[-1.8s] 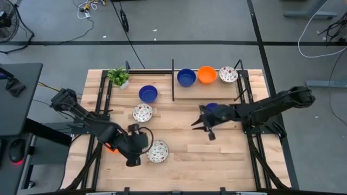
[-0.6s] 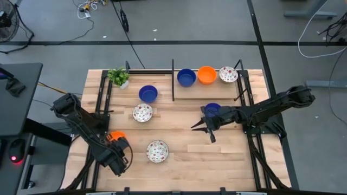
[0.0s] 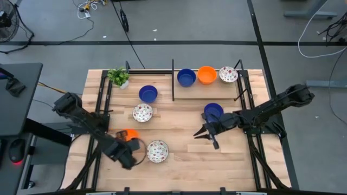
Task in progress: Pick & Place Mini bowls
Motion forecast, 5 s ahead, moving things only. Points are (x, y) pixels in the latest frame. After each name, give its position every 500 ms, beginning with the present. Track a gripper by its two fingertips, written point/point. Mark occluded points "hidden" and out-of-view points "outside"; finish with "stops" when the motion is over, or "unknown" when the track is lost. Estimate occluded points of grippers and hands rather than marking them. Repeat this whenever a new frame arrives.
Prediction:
orange bowl: (128, 138) (176, 116) (187, 116) (193, 115) (194, 114) (202, 85) (207, 73) (208, 71) (208, 74) stops
robot's left gripper: (131, 149)/(131, 149) (172, 128)/(172, 128) (185, 118)/(185, 118) (186, 123)/(186, 123) (187, 123)/(187, 123) (178, 113)/(175, 120) (161, 118)/(160, 122) (153, 118)/(153, 122) stops
robot's right gripper: (194, 138)/(194, 136) (198, 142)/(198, 140) (206, 136)/(206, 134) (201, 126)/(199, 120) (197, 127)/(196, 125) (198, 97)/(198, 97) (203, 78)/(203, 78) (203, 78)/(204, 78) (203, 80)/(205, 74) (203, 80)/(205, 76) (203, 77)/(203, 76)

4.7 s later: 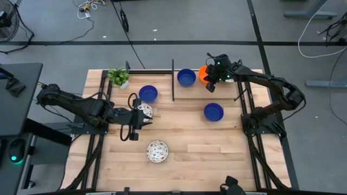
white floral bowl: (157, 151) (157, 151) (157, 151) (157, 150) (158, 148) (158, 146) (187, 122) (212, 91) (227, 72) stops
robot's left gripper: (153, 119)/(153, 122) (153, 119)/(153, 122) (149, 128)/(149, 132) (151, 137)/(151, 140) (152, 140)/(152, 143) (152, 134)/(152, 137) stops
robot's right gripper: (204, 79)/(204, 79) (199, 83)/(199, 83) (182, 135)/(182, 134) (170, 160)/(166, 155) (166, 159)/(162, 155) (165, 154)/(165, 153) (189, 131)/(189, 131) (216, 76)/(216, 76) (220, 71)/(220, 71) (221, 76)/(221, 76) (221, 78)/(222, 78)

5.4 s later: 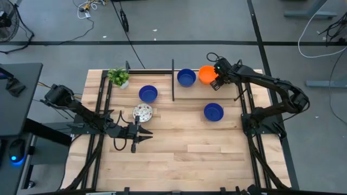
blue bowl: (214, 112) (214, 112) (214, 112) (214, 112) (214, 112) (214, 112) (214, 112) (214, 112) (214, 111) (212, 112) (204, 103)
robot's right gripper: (218, 79)/(222, 76) (221, 78)/(221, 77) (224, 76)/(225, 76) (228, 79)/(228, 79) (228, 80)/(228, 80) (224, 79)/(224, 79) (208, 123)/(208, 122) (214, 124)/(215, 117) (214, 121)/(214, 120) (211, 122)/(211, 122) (205, 119)/(205, 119)

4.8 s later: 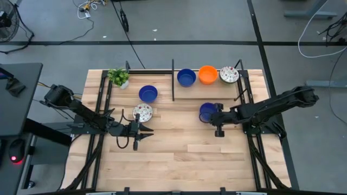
blue bowl: (209, 112) (196, 89) (188, 76) stops
white floral bowl: (143, 113) (143, 113) (143, 113) (143, 113) (143, 113) (143, 113) (143, 113) (143, 113) (144, 113) (150, 119) (160, 128)
robot's left gripper: (154, 131)/(154, 134) (154, 131)/(154, 134) (154, 131)/(154, 134) (154, 130)/(154, 133) (154, 130)/(154, 133) (154, 130)/(154, 133) (154, 132)/(153, 135) (148, 125)/(148, 129) (144, 118)/(145, 125) (147, 123)/(147, 123) (161, 141)/(161, 141)
robot's right gripper: (209, 121)/(209, 121) (196, 101)/(196, 101) (186, 83)/(186, 83) (187, 84)/(187, 84) (186, 84)/(187, 82) (188, 84)/(188, 83) (180, 103)/(180, 103) (187, 145)/(187, 145) (187, 146)/(187, 146) (188, 145)/(188, 145) (189, 141)/(189, 141)

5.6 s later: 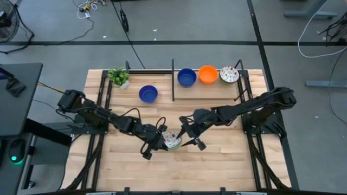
white floral bowl: (171, 140) (173, 142) (173, 142) (178, 138) (197, 111) (217, 85) (229, 70) (229, 72) stops
robot's left gripper: (168, 150)/(168, 150) (170, 150)/(170, 151) (171, 150)/(170, 150) (175, 143)/(172, 148) (171, 135)/(169, 143) (170, 136)/(168, 143) (169, 138)/(167, 146) stops
robot's right gripper: (181, 146)/(176, 139) (183, 151)/(179, 146) (182, 148)/(181, 147) (184, 145)/(184, 145) (198, 132)/(198, 131) (217, 82)/(217, 82) (221, 73)/(221, 73) (222, 75)/(223, 75) (222, 77)/(223, 76) (221, 77)/(222, 75) (216, 78)/(220, 75)

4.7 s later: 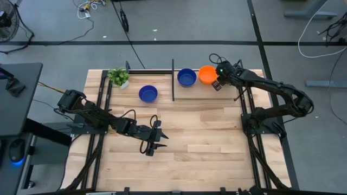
blue bowl: (148, 94) (148, 94) (148, 94) (148, 94) (148, 94) (149, 98) (162, 117) (188, 125) (188, 106) (188, 88) (187, 74)
robot's left gripper: (169, 139)/(167, 146) (169, 139)/(167, 146) (152, 114)/(154, 120) (151, 100)/(153, 106) (150, 96)/(151, 102) (150, 102)/(151, 105) (159, 131)/(159, 131) (188, 133)/(188, 133) (196, 89)/(196, 89) (191, 82)/(191, 82) (189, 82)/(189, 82)
robot's right gripper: (220, 77)/(223, 74) (209, 85)/(209, 85) (198, 131)/(198, 131) (198, 132)/(198, 132) (198, 132)/(198, 132) (198, 132)/(198, 132) (198, 132)/(198, 132) (200, 138)/(200, 138) (204, 144)/(204, 143) stops

